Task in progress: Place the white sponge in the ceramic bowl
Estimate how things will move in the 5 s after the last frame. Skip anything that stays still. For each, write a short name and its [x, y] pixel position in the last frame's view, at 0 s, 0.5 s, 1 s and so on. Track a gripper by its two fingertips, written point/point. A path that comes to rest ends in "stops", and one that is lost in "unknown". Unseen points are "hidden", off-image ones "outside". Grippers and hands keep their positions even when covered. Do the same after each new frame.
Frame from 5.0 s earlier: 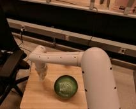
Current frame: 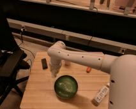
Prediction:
white sponge: [54, 75] [54, 75] [55, 75] [56, 75] [56, 76] [57, 76] [57, 76] [58, 76] [59, 76] [59, 76] [60, 76]
robot's right gripper: [56, 74]/[54, 73] [57, 74]/[54, 73] [57, 74]/[55, 73] [58, 73]/[56, 73] [59, 73]/[57, 73] [60, 74]/[57, 73] [60, 74]/[58, 73] [60, 74]/[58, 74] [61, 74]/[59, 74] stops

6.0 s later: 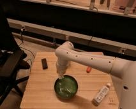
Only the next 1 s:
white sponge: [61, 76] [63, 78] [64, 81]
robot's right gripper: [62, 74]/[60, 74] [68, 77]/[58, 76] [71, 80]/[56, 77]

